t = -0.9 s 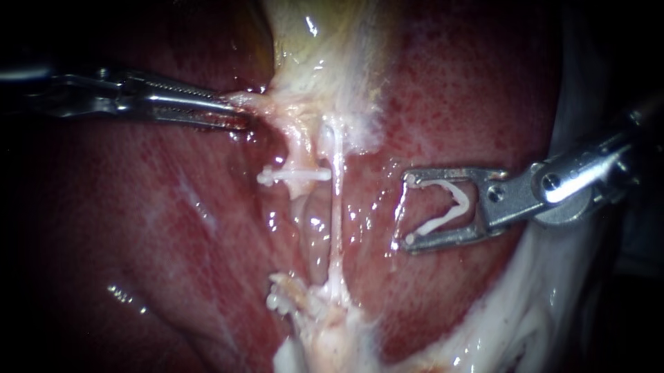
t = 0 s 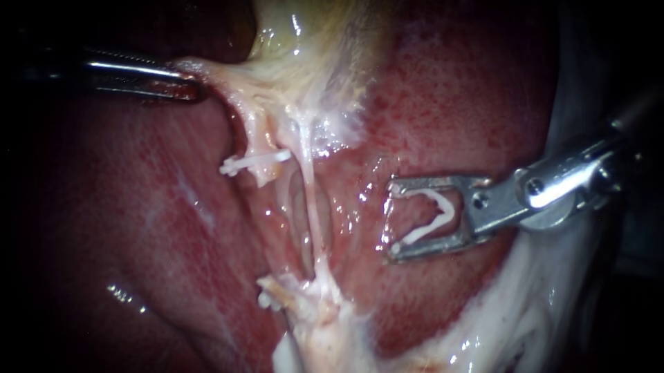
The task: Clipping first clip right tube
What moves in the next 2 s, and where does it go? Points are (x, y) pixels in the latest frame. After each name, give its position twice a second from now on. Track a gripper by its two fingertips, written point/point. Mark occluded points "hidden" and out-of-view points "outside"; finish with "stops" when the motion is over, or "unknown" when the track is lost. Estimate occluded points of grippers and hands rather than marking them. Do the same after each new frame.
white V-shaped surgical clip: (424, 217) (368, 249) (334, 251) (328, 267) (322, 284)
right gripper: (391, 182)/(390, 259) (339, 218)/(336, 287) (302, 225)/(299, 283) (293, 245)/(294, 302) (283, 265)/(288, 321)

